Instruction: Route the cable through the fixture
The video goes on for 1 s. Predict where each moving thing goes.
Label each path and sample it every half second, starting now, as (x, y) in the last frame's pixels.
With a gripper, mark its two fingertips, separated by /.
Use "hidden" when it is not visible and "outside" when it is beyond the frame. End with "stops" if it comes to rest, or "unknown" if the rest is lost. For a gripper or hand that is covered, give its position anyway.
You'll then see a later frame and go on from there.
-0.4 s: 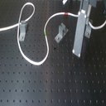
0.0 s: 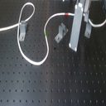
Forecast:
robot gripper: (82, 21)/(86, 22) (83, 16)/(87, 17) (86, 15)/(90, 16)

